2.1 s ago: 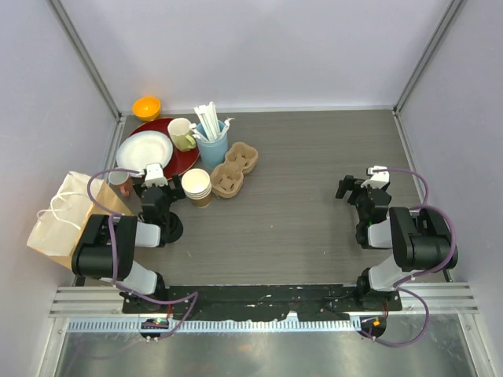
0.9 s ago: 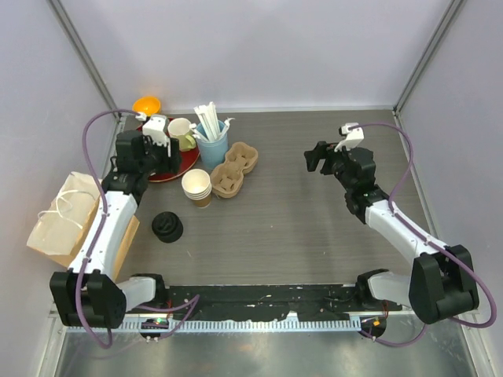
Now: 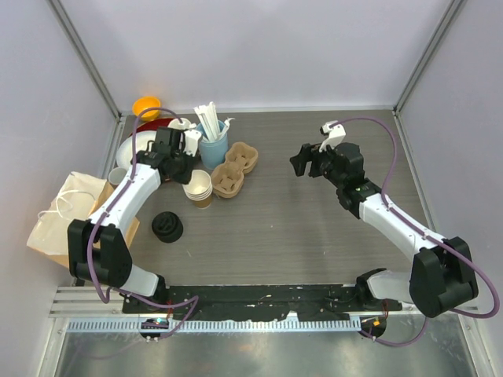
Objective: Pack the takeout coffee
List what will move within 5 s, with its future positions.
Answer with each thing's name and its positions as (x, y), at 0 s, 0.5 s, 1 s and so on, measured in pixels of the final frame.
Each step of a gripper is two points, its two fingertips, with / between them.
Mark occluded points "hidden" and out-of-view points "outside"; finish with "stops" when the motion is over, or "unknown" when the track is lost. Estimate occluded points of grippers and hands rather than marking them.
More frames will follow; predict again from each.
brown paper cup: (198, 185) (198, 184) (215, 176) (238, 167) (264, 173) (290, 193) (297, 191) stops
robot's left gripper: (184, 176)/(190, 178) (186, 175)/(187, 175) (188, 172)/(189, 173) (180, 135)/(180, 135) (269, 173)/(269, 173) (284, 182)/(284, 182) (293, 175)/(293, 175) (282, 165)/(296, 179) (184, 147)/(195, 151) (189, 175)/(194, 177) (189, 173)/(195, 176)
robot's right gripper: (291, 159)/(311, 155) (289, 161)/(309, 156) (257, 168)/(274, 159) (248, 156)/(266, 147) (343, 131)/(365, 136) (341, 138)/(363, 143) (339, 139)/(360, 144) (336, 140)/(357, 144) (324, 145)/(343, 147) stops

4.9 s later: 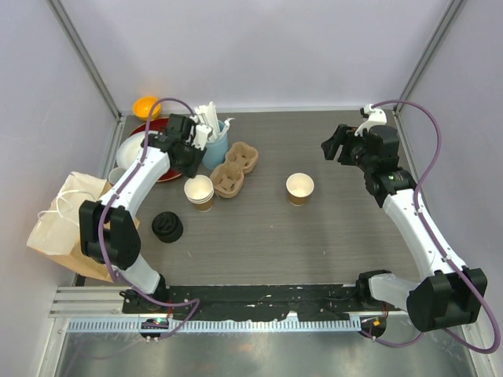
brown paper cup: (199, 190) (199, 189) (203, 186) (201, 190) (199, 192) (196, 191) (193, 190) (193, 189) (192, 185) (184, 164) (200, 157)
robot's left gripper: (189, 173)/(195, 175) (190, 175)/(194, 177) (192, 176)/(192, 176) (186, 174)/(186, 174) (187, 184)/(187, 184) (180, 184)/(181, 184) (179, 184)/(179, 184) (179, 184)/(179, 184) (179, 182)/(179, 182) (166, 160)/(166, 160) (203, 151)/(203, 151)
robot's right gripper: (323, 145)/(343, 147) (323, 145)/(343, 147) (323, 145)/(343, 147) (320, 146)/(339, 147) (239, 192)/(251, 178) (216, 192)/(225, 184) (209, 193)/(217, 191) (207, 192)/(214, 191) (207, 192)/(214, 191) (212, 184)/(220, 182) (278, 142)/(289, 141)

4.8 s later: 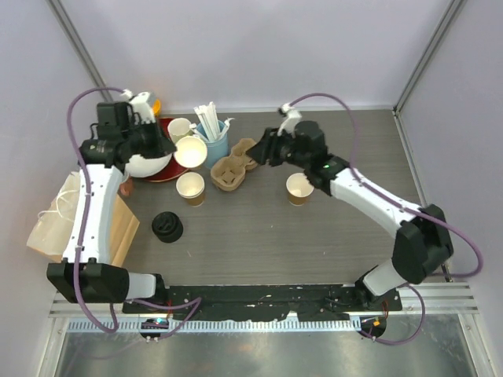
brown paper cup: (190, 152) (223, 167) (256, 182) (263, 185) stops
robot's left gripper: (176, 148)/(176, 148) (245, 178)/(245, 178) (255, 173)/(256, 173) (249, 171)/(260, 176) (214, 160)/(227, 170) (166, 227)/(171, 230) (162, 228)/(164, 238) (158, 222)/(156, 229) (161, 229)/(158, 236) stops
robot's right gripper: (247, 153)/(256, 151) (313, 153)/(325, 154) (319, 154)/(331, 156) (316, 155)/(328, 156) (308, 156)/(320, 155) (302, 160)/(313, 159) (302, 161)/(313, 158) (301, 161)/(313, 158) (300, 163)/(312, 160) (296, 165)/(308, 161) (292, 168)/(303, 163)

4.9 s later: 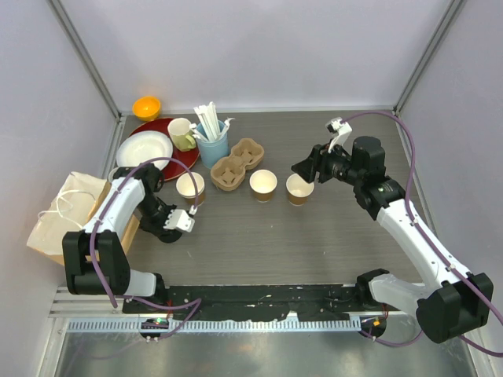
black cup lid: (167, 225) (165, 226) (164, 227) (163, 229) (159, 221) (168, 199) (214, 177) (254, 172) (262, 179) stops
robot's left gripper: (161, 231)/(158, 237) (159, 234)/(159, 235) (158, 231)/(155, 238) (158, 237)/(156, 242) (156, 231)/(156, 231) (160, 205)/(160, 205) (226, 185)/(226, 185) (260, 179)/(260, 179) (267, 191)/(267, 191) stops
robot's right gripper: (293, 167)/(304, 163) (289, 170)/(300, 164) (288, 171)/(298, 165) (286, 173)/(296, 166) (285, 174)/(295, 167) (286, 174)/(297, 168) (297, 166)/(310, 163) (316, 163)/(330, 163) stops

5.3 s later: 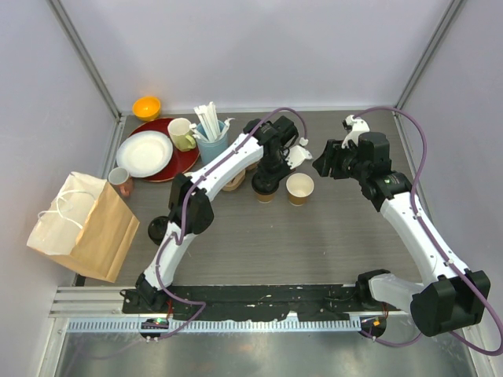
robot's left gripper: (270, 189)/(271, 191) (270, 185)/(273, 192) (261, 176)/(263, 178) (251, 175)/(254, 176) (251, 177)/(254, 177) (252, 178)/(255, 178) stops
robot's right gripper: (315, 164)/(328, 163) (313, 164)/(327, 163) (304, 159)/(314, 160) (283, 162)/(289, 163) (279, 168)/(284, 169) (278, 174)/(282, 174) (278, 175)/(281, 175) (279, 175)/(279, 175) (279, 175)/(280, 175) (280, 176)/(281, 176) (279, 175)/(286, 175)

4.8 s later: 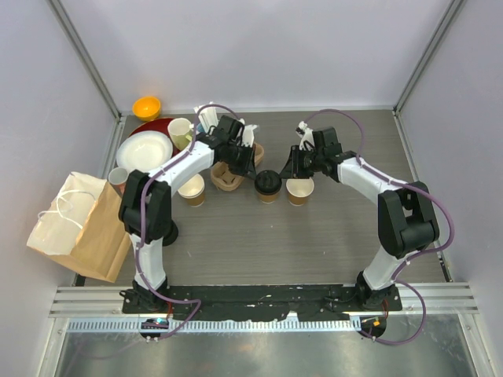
brown paper cup: (268, 188) (271, 194) (260, 213) (259, 233) (260, 248) (254, 249) (253, 246) (249, 238) (247, 213) (252, 195) (259, 187)
black cup lid: (268, 182) (263, 190) (245, 212) (244, 234) (247, 250) (239, 249) (238, 246) (238, 235) (238, 208) (246, 189) (254, 181)
robot's left gripper: (256, 179)/(256, 179) (254, 185)/(254, 185) (256, 181)/(256, 182) (229, 161)/(234, 163) (228, 174)/(232, 175) (227, 174)/(231, 176) (223, 175)/(227, 177) (222, 175)/(225, 177) (222, 156)/(227, 160) (213, 149)/(221, 155) (222, 177)/(227, 175)
robot's right gripper: (281, 176)/(284, 176) (280, 170)/(289, 171) (271, 179)/(283, 176) (257, 228)/(265, 207) (265, 253)/(265, 227) (261, 260)/(258, 234) (255, 257)/(252, 234) (253, 251)/(253, 230) (244, 227)/(249, 207) (246, 207)/(254, 187) (250, 201)/(260, 180)

